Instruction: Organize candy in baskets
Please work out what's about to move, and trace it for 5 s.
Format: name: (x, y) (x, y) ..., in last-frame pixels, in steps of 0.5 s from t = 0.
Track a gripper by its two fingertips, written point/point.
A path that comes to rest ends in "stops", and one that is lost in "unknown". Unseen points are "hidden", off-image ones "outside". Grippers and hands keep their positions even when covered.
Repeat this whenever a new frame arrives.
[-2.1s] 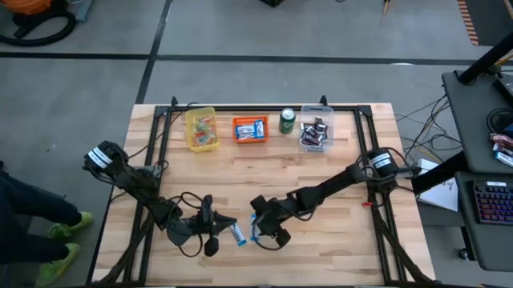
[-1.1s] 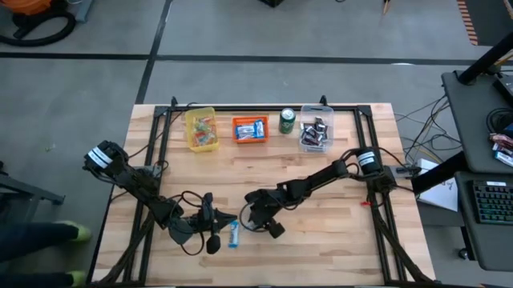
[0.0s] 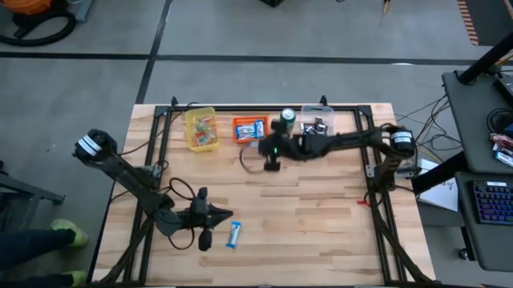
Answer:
blue and white candy bar: (258, 145) (256, 130) stops
blue and white candy bar: (233, 234) (233, 234) (233, 234) (233, 234) (233, 234) (233, 234) (233, 235) (233, 237) (238, 223) (244, 194) (247, 147)
robot's left gripper: (233, 214)/(233, 214) (232, 214)/(232, 214) (232, 213)/(232, 213) (237, 226)/(237, 226) (233, 239)/(233, 239) (233, 235)/(237, 241) (230, 232)/(236, 239) (232, 236)/(233, 239) (233, 236)/(235, 239) (242, 191)/(243, 194) (245, 148)/(245, 151)
robot's right gripper: (262, 145)/(262, 144) (262, 123)/(262, 122) (256, 125)/(258, 119) (267, 149)/(269, 142) (286, 193)/(286, 185) (297, 215)/(298, 207) (299, 214)/(299, 206) (300, 214)/(301, 206) (301, 217)/(302, 210) (305, 224)/(305, 216) (306, 225)/(306, 217)

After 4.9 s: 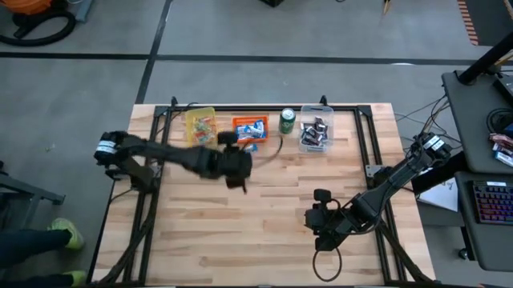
blue and white candy bar: (245, 152) (252, 126) stops
robot's left gripper: (242, 151)/(243, 154) (245, 126)/(245, 128) (246, 122)/(246, 125) (244, 130)/(244, 136) (238, 178)/(236, 182) (205, 190)/(205, 192) (196, 190)/(196, 190) (197, 190)/(197, 190) (201, 191)/(201, 191) stops
robot's right gripper: (306, 225)/(306, 217) (304, 223)/(304, 215) (303, 222)/(303, 214) (301, 221)/(301, 213) (283, 223)/(282, 215) (290, 194)/(289, 187) (314, 179)/(314, 172) (327, 168)/(327, 162) (323, 173)/(323, 168) (321, 178)/(321, 173) (320, 178)/(321, 173)

